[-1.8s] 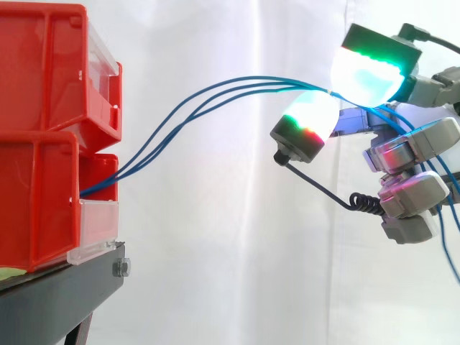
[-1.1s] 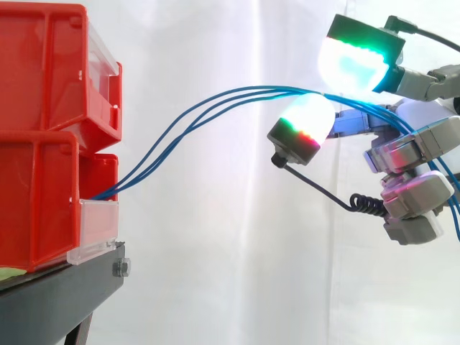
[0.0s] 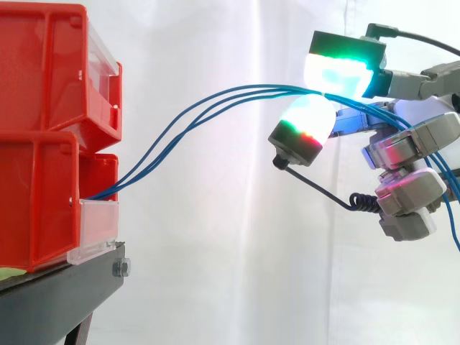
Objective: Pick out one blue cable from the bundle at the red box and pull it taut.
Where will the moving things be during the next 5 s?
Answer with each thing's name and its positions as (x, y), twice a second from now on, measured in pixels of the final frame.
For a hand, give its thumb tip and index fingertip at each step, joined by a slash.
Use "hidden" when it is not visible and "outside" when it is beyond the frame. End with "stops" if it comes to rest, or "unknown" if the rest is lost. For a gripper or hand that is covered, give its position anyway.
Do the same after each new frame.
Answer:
blue cable: (283, 90) (289, 89) (286, 94) (283, 99) (282, 100) (283, 100) (283, 100) (283, 100) (283, 99) (283, 97) (283, 94)
blue cable: (280, 86) (287, 86) (285, 90) (282, 94) (280, 96) (281, 96) (282, 96) (282, 96) (282, 94) stops
blue cable: (292, 93) (299, 93) (297, 98) (295, 102) (294, 104) (296, 104) (297, 104) (297, 104) (297, 103) (298, 102) (298, 99)
five-fingered robot hand: (326, 93)/(321, 98) (333, 96)/(319, 100) (334, 93)/(318, 103) (335, 90)/(317, 106) (337, 99)/(316, 108) (340, 100)/(317, 109) (337, 100)/(319, 109) (340, 109)/(321, 108) (357, 122)/(323, 108) (349, 100)/(322, 106) (330, 95)/(320, 103)

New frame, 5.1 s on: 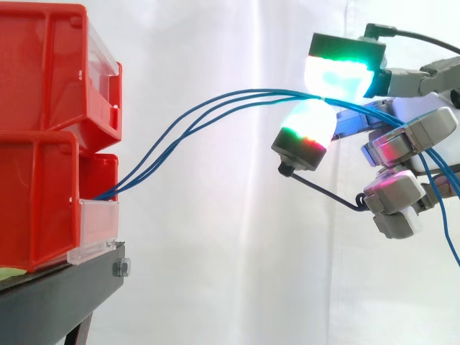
blue cable: (283, 93) (283, 91) (286, 87) (281, 86) (277, 86) stops
blue cable: (282, 91) (282, 90) (285, 85) (280, 84) (275, 84) (274, 82) (273, 80) (274, 83) (275, 86) stops
blue cable: (298, 98) (298, 97) (298, 92) (294, 91) stops
five-fingered robot hand: (326, 96)/(320, 102) (328, 96)/(321, 102) (331, 94)/(321, 98) (332, 91)/(323, 95) (334, 88)/(325, 93) (337, 89)/(327, 93) (340, 91)/(328, 93) (355, 101)/(327, 93) (370, 111)/(327, 94) (365, 104)/(324, 94) (360, 98)/(321, 94)

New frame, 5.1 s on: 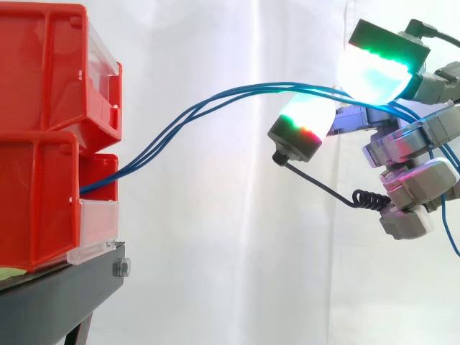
blue cable: (275, 84) (275, 87) (275, 87) (275, 86) (287, 88) (283, 79) (286, 86) (283, 88) stops
blue cable: (275, 88) (275, 88) (275, 88) (275, 87) (287, 99) (287, 121) (289, 104) (284, 94) (282, 91) stops
blue cable: (292, 89) (291, 90) (290, 91) (290, 91) (296, 106) (295, 126) (297, 114) (298, 104) (298, 97) stops
five-fingered robot hand: (359, 97)/(321, 94) (350, 91)/(316, 95) (344, 91)/(315, 95) (339, 95)/(315, 96) (351, 114)/(318, 99) (356, 123)/(321, 89) (358, 110)/(318, 96) (344, 97)/(315, 98) (333, 89)/(313, 100) (332, 90)/(313, 99) (332, 93)/(314, 98)

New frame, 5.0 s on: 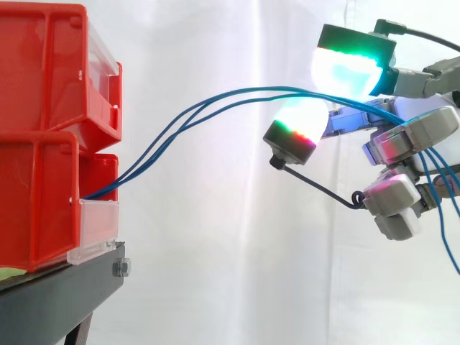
blue cable: (282, 88) (308, 93) (315, 96) (317, 95) (319, 93) (292, 92) (281, 90) (275, 88) (273, 90) (279, 91) (285, 90)
blue cable: (282, 88) (307, 93) (313, 96) (222, 164) (108, 248) (139, 244) (147, 243) (149, 243) stops
blue cable: (298, 95) (312, 97) (317, 101) (318, 104) (319, 106) (293, 103) (283, 100) (277, 97) (276, 98) (286, 104) (193, 214)
five-fingered robot hand: (332, 93)/(314, 98) (334, 100)/(314, 97) (339, 107)/(315, 100) (353, 119)/(316, 99) (369, 134)/(318, 97) (348, 110)/(320, 103) (336, 99)/(320, 102) (328, 91)/(320, 97) (331, 95)/(321, 99) (333, 101)/(322, 101) (333, 101)/(321, 101)

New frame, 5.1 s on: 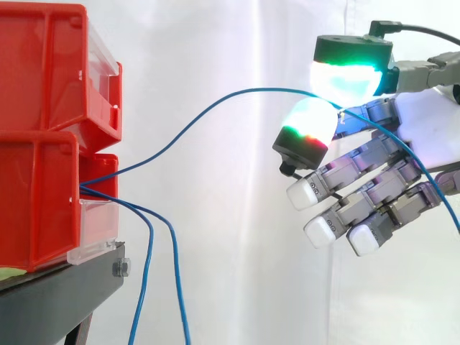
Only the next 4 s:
blue cable: (286, 90) (287, 119) (276, 153) (271, 123) (267, 86) stops
blue cable: (151, 243) (153, 243) (161, 241) (167, 241) stops
blue cable: (174, 236) (178, 236) (185, 231) (190, 230) stops
five-fingered robot hand: (333, 101)/(321, 101) (345, 133)/(334, 133) (418, 155)/(408, 155) (405, 119)/(389, 118) (372, 90)/(359, 85) stops

